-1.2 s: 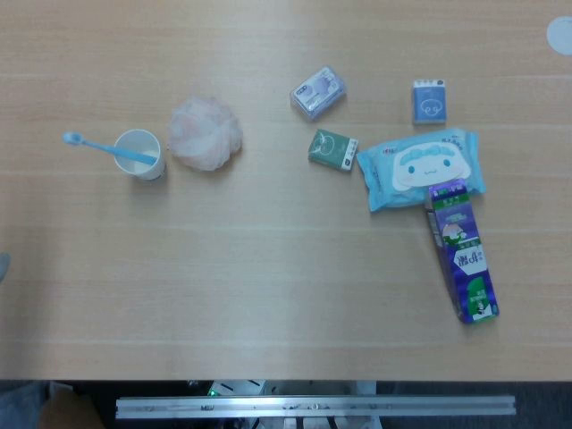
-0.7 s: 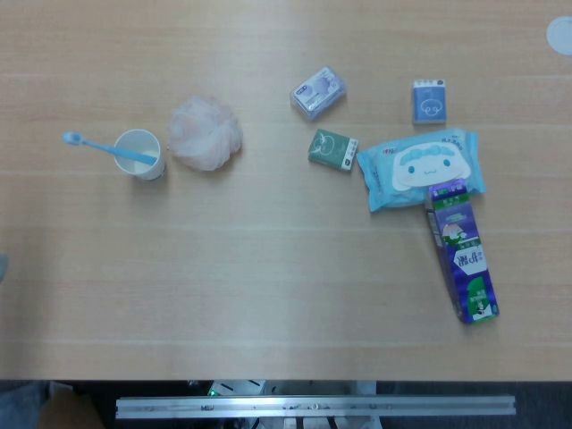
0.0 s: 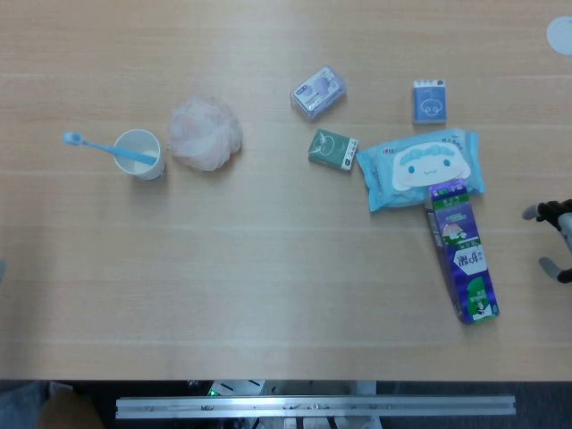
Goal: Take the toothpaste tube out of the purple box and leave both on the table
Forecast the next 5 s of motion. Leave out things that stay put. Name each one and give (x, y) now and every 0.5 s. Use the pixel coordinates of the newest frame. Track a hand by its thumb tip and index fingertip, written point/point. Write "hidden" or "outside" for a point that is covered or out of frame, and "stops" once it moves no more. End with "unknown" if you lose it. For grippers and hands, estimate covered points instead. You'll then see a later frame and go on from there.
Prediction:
purple toothpaste box: (462, 251) (459, 252) (444, 259) (444, 259) (416, 270) (392, 280) (391, 281) (391, 281) (393, 273) (397, 261) (396, 261)
right robot hand: (542, 261)/(525, 215) (485, 262)/(463, 219) (441, 267)/(412, 223) (476, 269)/(450, 225) (439, 276)/(408, 235) (398, 300)/(360, 262) (404, 343)/(361, 310) (413, 370)/(365, 341) (423, 361)/(377, 331) (449, 315)/(407, 275) (447, 289)/(406, 239)

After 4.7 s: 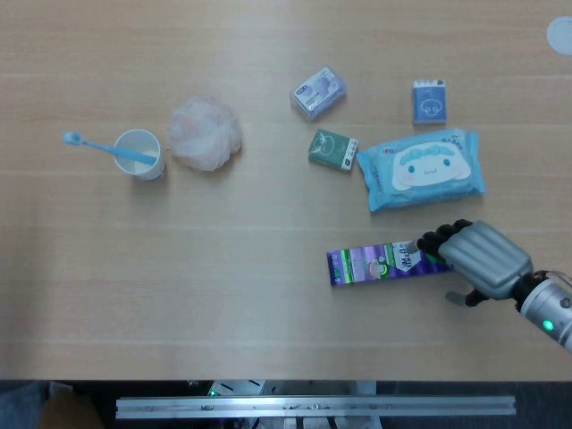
purple toothpaste box: (396, 261) (396, 261) (395, 260) (392, 254) (373, 237) (363, 192) (359, 168) (369, 163) (379, 160) (412, 153) (422, 160)
right robot hand: (450, 296)/(409, 248) (446, 285)/(403, 232) (440, 282)/(402, 237) (433, 275)/(399, 234) (412, 261)/(380, 216) (404, 214)/(369, 172) (396, 188)/(366, 147) (403, 181)/(379, 140) (413, 179)/(387, 138) (449, 180)/(423, 133) (463, 185)/(433, 125)

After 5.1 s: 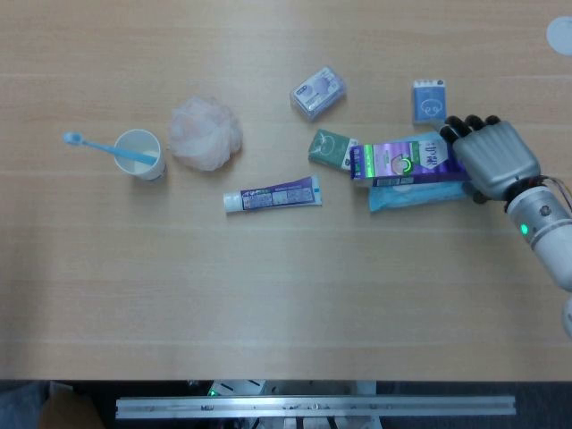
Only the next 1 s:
right robot hand: (465, 186)/(434, 123) (517, 179)/(496, 102) outside

